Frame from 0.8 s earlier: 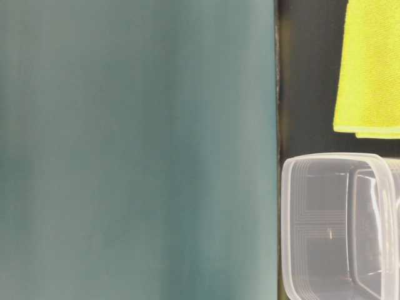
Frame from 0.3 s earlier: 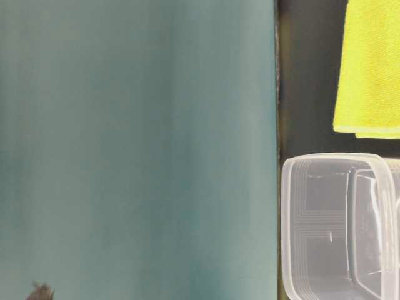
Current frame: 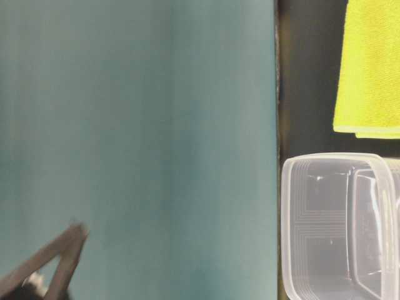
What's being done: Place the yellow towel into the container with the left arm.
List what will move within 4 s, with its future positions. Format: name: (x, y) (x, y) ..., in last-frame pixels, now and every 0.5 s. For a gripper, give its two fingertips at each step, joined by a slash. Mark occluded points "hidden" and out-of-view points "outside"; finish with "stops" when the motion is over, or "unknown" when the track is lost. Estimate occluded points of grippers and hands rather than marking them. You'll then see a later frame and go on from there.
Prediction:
yellow towel: (373, 67) (373, 67) (372, 68) (309, 118) (247, 168) (184, 218) (219, 232) (282, 237) (366, 230)
black robot gripper: (74, 222)/(86, 230) (170, 117)/(175, 127) (347, 27)/(348, 36) (285, 90)/(287, 98) (223, 153)/(227, 161) (161, 216)/(166, 223) (196, 233)/(201, 241) (205, 237)/(210, 249) (182, 225)/(187, 241)

